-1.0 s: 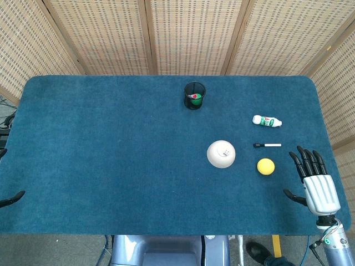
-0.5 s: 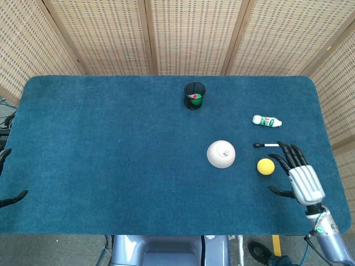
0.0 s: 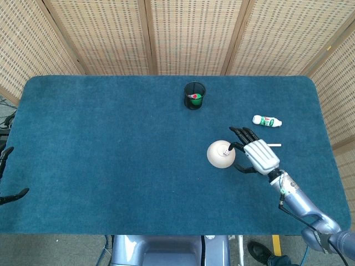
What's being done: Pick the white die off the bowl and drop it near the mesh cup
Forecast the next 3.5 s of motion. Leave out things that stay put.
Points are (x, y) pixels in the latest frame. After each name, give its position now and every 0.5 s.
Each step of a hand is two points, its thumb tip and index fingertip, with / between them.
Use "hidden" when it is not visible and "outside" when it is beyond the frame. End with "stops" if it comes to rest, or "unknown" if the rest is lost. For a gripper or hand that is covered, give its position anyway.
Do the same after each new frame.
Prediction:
white die: (226, 152) (226, 152) (226, 152) (226, 152) (226, 152) (223, 148) (205, 136) (184, 139)
right robot hand: (234, 165)/(229, 150) (229, 159)/(225, 147) (228, 157)/(223, 147) (227, 156)/(223, 148) (227, 156)/(224, 149) (223, 152)/(221, 145) (211, 137)/(206, 125) (210, 130)/(195, 94)

